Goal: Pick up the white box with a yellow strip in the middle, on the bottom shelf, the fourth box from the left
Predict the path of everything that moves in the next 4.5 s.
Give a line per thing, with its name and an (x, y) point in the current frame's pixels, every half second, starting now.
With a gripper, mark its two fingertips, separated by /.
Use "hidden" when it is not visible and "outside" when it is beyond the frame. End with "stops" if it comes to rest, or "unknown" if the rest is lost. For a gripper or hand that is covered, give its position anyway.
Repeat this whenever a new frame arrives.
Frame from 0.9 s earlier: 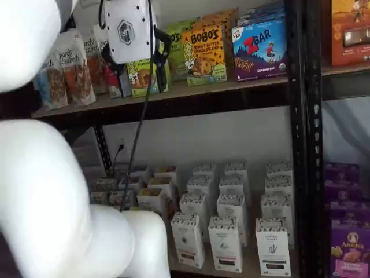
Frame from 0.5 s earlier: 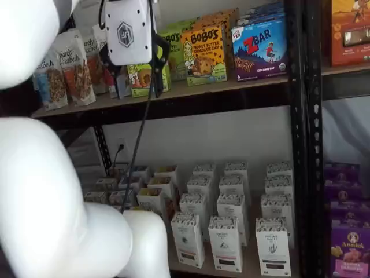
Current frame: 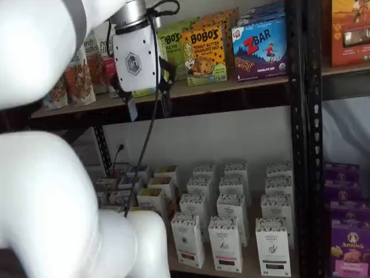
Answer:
gripper: (135, 113)/(167, 109) (144, 138)/(173, 136) (148, 163)/(175, 163) (152, 179)/(177, 177) (153, 190)/(176, 190) (154, 201)/(176, 202) (159, 208)/(181, 209) (163, 213)/(184, 214) (166, 217)/(186, 217) (168, 216)/(189, 217)

